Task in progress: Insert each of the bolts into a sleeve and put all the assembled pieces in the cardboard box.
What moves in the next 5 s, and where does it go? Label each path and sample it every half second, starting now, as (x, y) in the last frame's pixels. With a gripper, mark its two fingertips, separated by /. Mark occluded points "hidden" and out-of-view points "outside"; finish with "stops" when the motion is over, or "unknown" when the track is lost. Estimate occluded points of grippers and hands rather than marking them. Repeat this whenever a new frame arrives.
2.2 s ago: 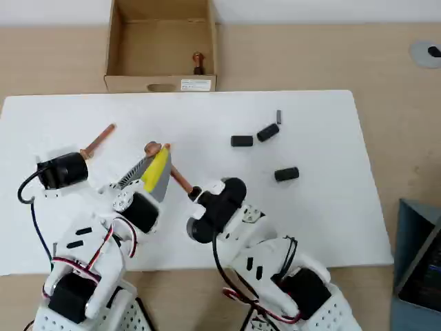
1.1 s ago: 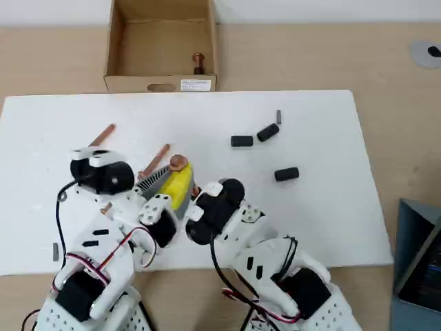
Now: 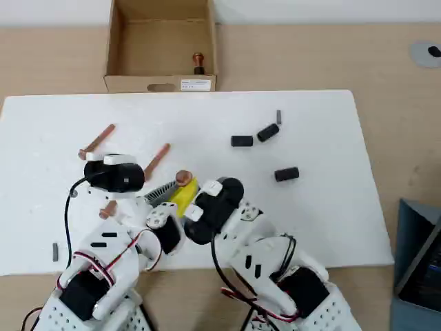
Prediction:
copper bolt: (197, 193) (198, 195) (198, 196) (203, 192) (222, 177) hidden hidden hidden hidden hidden (172, 87)
black sleeve: hidden hidden (195, 192) (199, 189) (218, 173) hidden hidden hidden hidden hidden hidden
left gripper: (181, 181)/(195, 177) (178, 179)/(200, 179) (169, 174)/(193, 176) (135, 163)/(140, 163) (98, 177)/(104, 178) (96, 180)/(101, 180) (93, 182)/(99, 182) stops
right gripper: (196, 203)/(206, 194) (196, 203)/(207, 194) (197, 203)/(207, 194) (201, 199)/(211, 190) (215, 174)/(226, 166) (203, 133)/(214, 126) (191, 92)/(202, 85) (181, 61)/(192, 56) (179, 73)/(190, 68) (176, 72)/(197, 62) (189, 72)/(208, 65)

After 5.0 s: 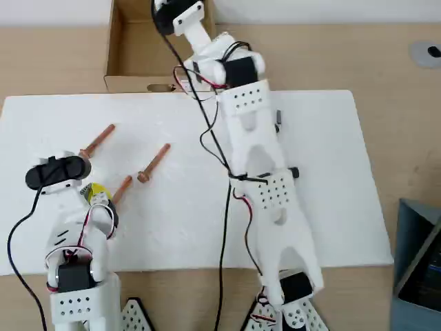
right gripper: (189, 72)/(208, 65) (209, 76)/(227, 70) (233, 91)/(250, 85) (242, 131)/(256, 119) (244, 145)/(252, 126) (244, 149)/(247, 130) (243, 148)/(245, 133) (241, 147)/(242, 135) (238, 136)/(241, 125) (234, 124)/(241, 114) (252, 138)/(261, 130)

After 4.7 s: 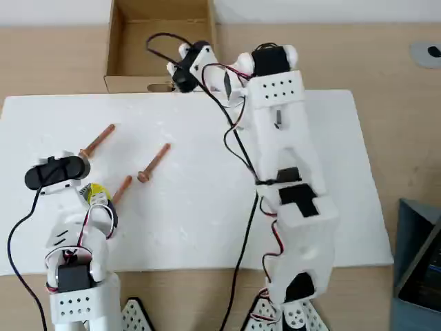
copper bolt: (154, 163) (154, 163) (154, 163) (154, 163) (154, 163) (154, 163) (154, 163) (154, 163) (154, 163) (151, 159) (145, 147)
left gripper: (91, 184)/(96, 184) (88, 185)/(93, 186) (85, 187)/(90, 187) (88, 181)/(95, 182) (102, 165)/(114, 168) (125, 152)/(139, 156) (135, 156)/(151, 163) (144, 161)/(159, 169) (148, 164)/(159, 170) (148, 160)/(155, 164) (144, 151)/(150, 150)
right gripper: (233, 120)/(240, 110) (265, 149)/(275, 143) (296, 179)/(309, 175) (314, 187)/(327, 186) (327, 190)/(340, 192) (333, 192)/(347, 194) stops

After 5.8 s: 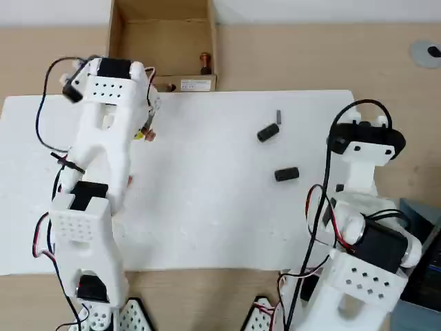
copper bolt: (135, 129) (136, 136) (136, 141) (138, 143) (139, 144) (139, 144) (139, 144) (139, 142) (139, 141) (141, 128) (145, 106)
left gripper: (138, 137)/(142, 128) (139, 143)/(141, 134) (136, 142)/(143, 130) (131, 135)/(145, 120) (124, 130)/(145, 124) (127, 131)/(138, 150) (138, 134)/(139, 157) (146, 137)/(145, 151) (149, 139)/(148, 147) (147, 125)/(150, 132) (145, 102)/(152, 108)

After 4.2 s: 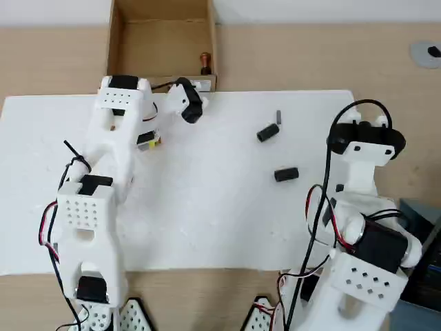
copper bolt: (139, 141) (143, 119) (147, 102) (155, 114) (153, 150) (143, 169) (130, 169) (146, 159) (161, 166) (176, 173) (178, 178)
black sleeve: (340, 190) (339, 186) (337, 183) (331, 181) (325, 177) (301, 181) hidden (213, 194) (206, 198) (201, 201) (201, 200)
left gripper: (149, 139)/(148, 147) (147, 116)/(151, 123) (146, 97)/(155, 103) (151, 106)/(162, 110) (149, 143)/(162, 147) (135, 163)/(148, 163) (118, 163)/(131, 156) (132, 153)/(145, 146) (147, 159)/(161, 152) (161, 163)/(174, 157) (163, 169)/(176, 163)
right gripper: (333, 192)/(347, 194) (333, 188)/(346, 190) (330, 185)/(344, 186) (324, 184)/(338, 184) (319, 181)/(332, 180) (287, 187)/(301, 183) (248, 194)/(260, 187) (209, 199)/(219, 190) (201, 204)/(211, 194) (197, 206)/(207, 196) (196, 205)/(206, 195)

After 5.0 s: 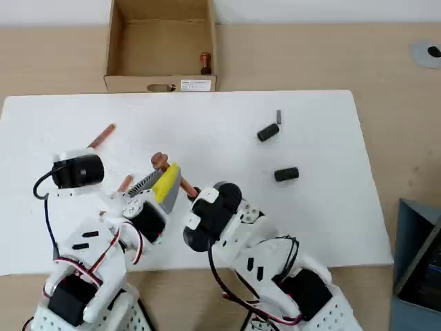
copper bolt: (178, 178) (195, 196) (197, 201) (204, 205) (206, 206) (235, 190) hidden hidden hidden hidden hidden
black sleeve: (201, 200) hidden hidden hidden hidden hidden hidden hidden (185, 50) hidden hidden
left gripper: (163, 169)/(176, 163) (179, 186)/(197, 185) (181, 194)/(198, 190) (178, 187)/(200, 191) (153, 171)/(161, 173) (107, 177)/(111, 178) (95, 185)/(100, 185) (94, 191)/(99, 190) (93, 194)/(99, 194) stops
right gripper: (196, 205)/(206, 195) (198, 206)/(207, 196) (195, 206)/(205, 196) (196, 206)/(205, 196) (197, 206)/(206, 195) (226, 188)/(237, 179) (215, 141)/(227, 133) (193, 88)/(205, 81) (175, 59)/(186, 52) (167, 64)/(179, 56) (166, 66)/(183, 54)

